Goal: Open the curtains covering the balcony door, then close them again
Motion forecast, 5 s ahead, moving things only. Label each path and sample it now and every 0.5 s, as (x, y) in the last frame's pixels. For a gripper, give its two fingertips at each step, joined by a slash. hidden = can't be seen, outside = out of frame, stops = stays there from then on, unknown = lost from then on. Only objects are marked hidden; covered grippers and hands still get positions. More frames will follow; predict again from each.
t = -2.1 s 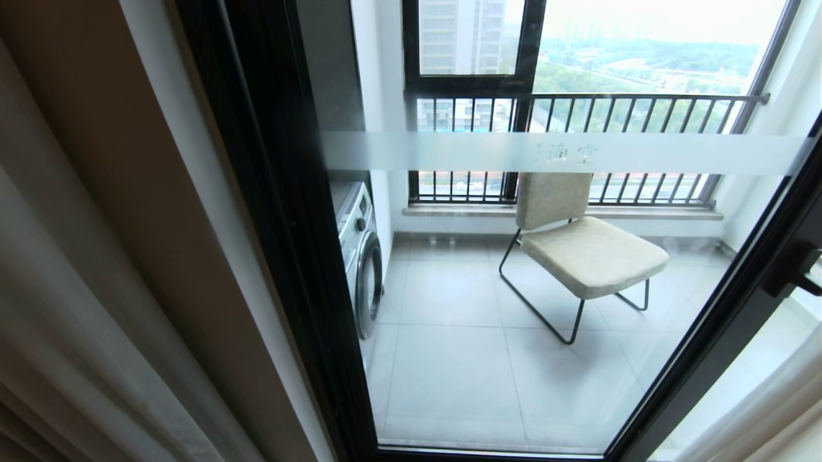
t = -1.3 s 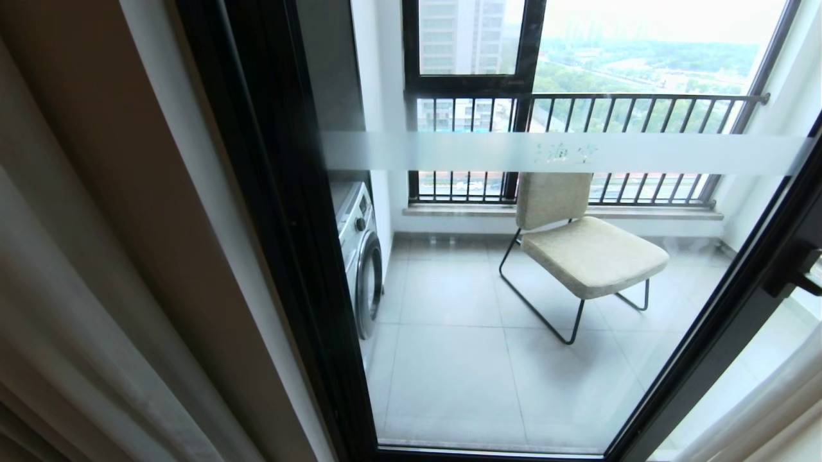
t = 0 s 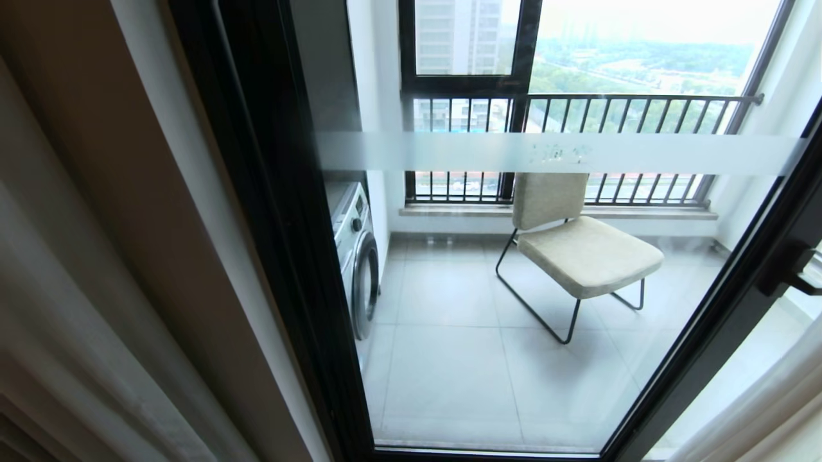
beige curtain: (85, 325) (74, 350) (63, 374) (58, 392) (54, 404) stops
beige curtain: (773, 413) (765, 386) (756, 358) (745, 328) (737, 305) stops

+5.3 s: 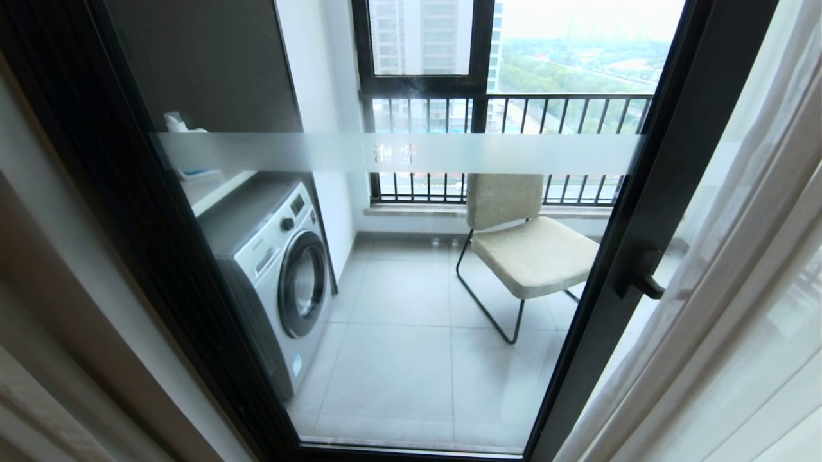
beige curtain: (737, 305) (737, 305) (736, 300) (730, 290) (726, 288) (722, 292) (729, 293) stops
right gripper: outside outside (776, 13)/(783, 3) (747, 10)/(756, 1) (749, 9)/(758, 1) (778, 4)/(787, 0) outside outside outside outside outside

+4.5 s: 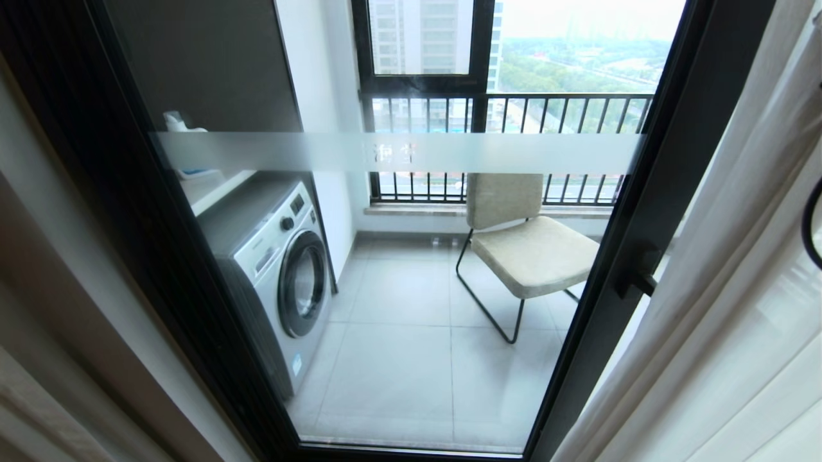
beige curtain: (54, 404) (54, 404) (54, 404) (54, 405) (51, 407) (45, 412) (40, 419) (34, 426) (27, 433) (20, 440) (12, 449)
beige curtain: (732, 291) (732, 291) (732, 291) (730, 292) (720, 292) (718, 291) (725, 300) (735, 303) (743, 325) (752, 347) (759, 365)

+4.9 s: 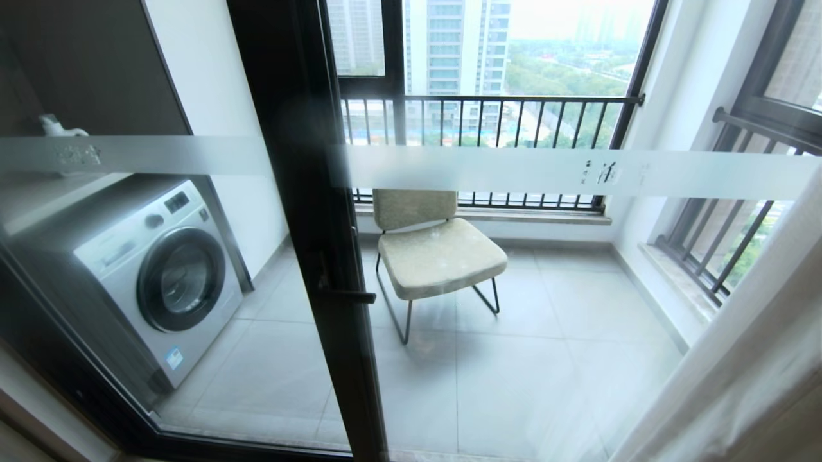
beige curtain: (758, 362) (761, 373) (762, 377) (761, 376) (760, 377) (762, 381) (762, 382) (769, 393) (786, 424) (797, 436) (796, 435)

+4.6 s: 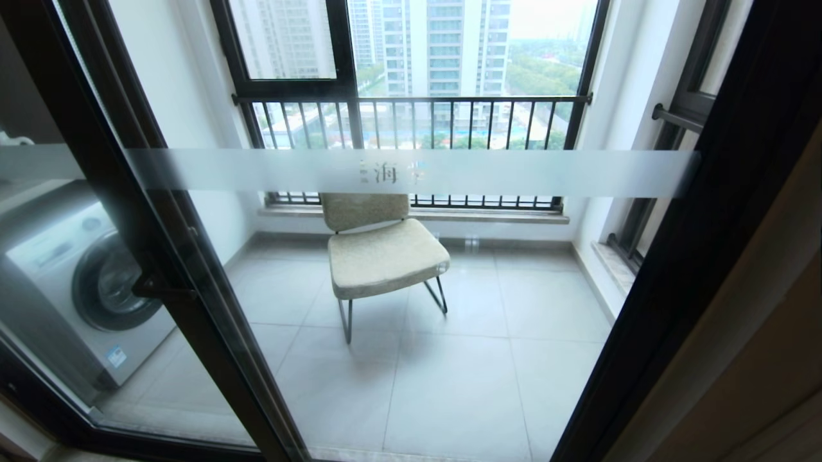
beige curtain: (799, 439) (795, 435) (791, 430) (767, 389) stops

